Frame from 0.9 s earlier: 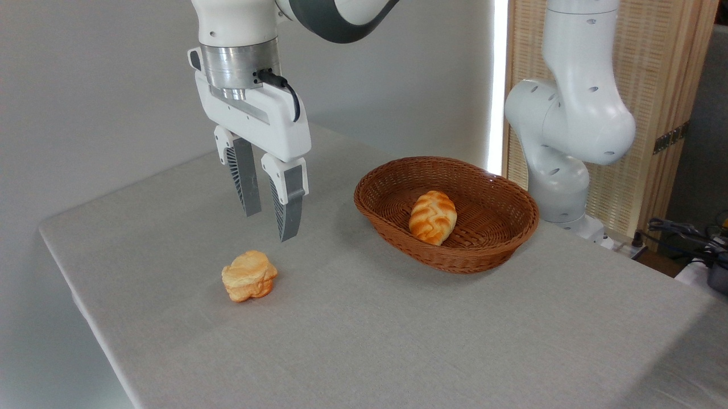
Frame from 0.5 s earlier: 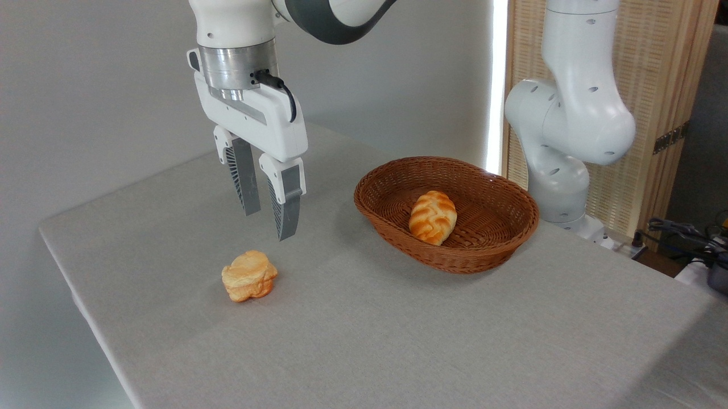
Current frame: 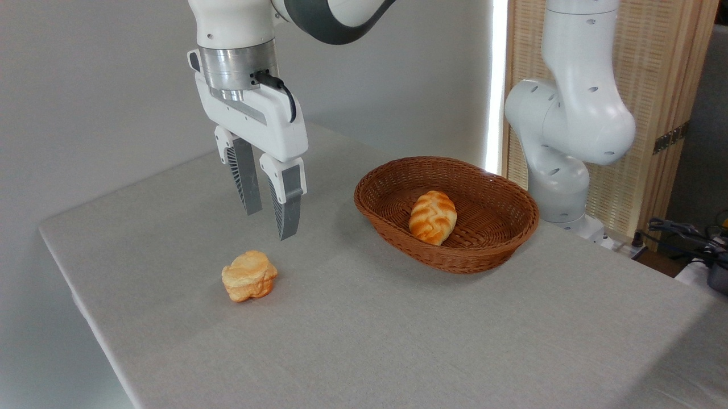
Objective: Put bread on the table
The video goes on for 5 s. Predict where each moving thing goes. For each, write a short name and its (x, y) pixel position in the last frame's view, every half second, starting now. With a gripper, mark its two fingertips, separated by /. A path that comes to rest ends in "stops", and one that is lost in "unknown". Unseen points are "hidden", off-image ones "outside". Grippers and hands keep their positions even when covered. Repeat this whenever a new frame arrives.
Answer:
robot gripper: (254, 212)/(288, 237) (257, 209)/(290, 234) (257, 209)/(290, 234) (257, 209)/(290, 234) (258, 210)/(291, 235) (260, 210)/(293, 235) (262, 211)/(294, 236) (314, 205)/(347, 228) (378, 198)/(413, 217) (405, 208)/(439, 226) (413, 222)/(444, 240)

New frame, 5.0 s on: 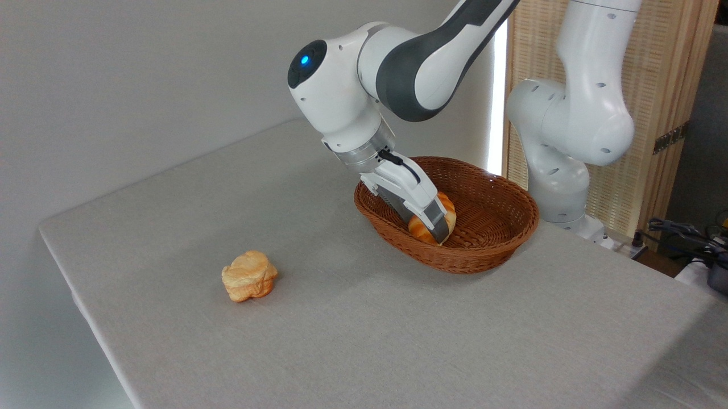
braided bread loaf: (432, 218) (432, 218) (432, 218) (431, 217) (424, 210) (405, 191) (351, 190) (308, 232) (296, 268) (293, 283) (291, 294)
robot gripper: (413, 222)/(444, 240) (412, 220)/(441, 239) (417, 225)/(435, 234) (416, 224)/(432, 233) (409, 210)/(427, 218) (389, 190)/(406, 198) (335, 184)/(352, 195) (293, 227)/(310, 239) (280, 262)/(299, 276) (253, 252)/(278, 271) (221, 232)/(252, 255)

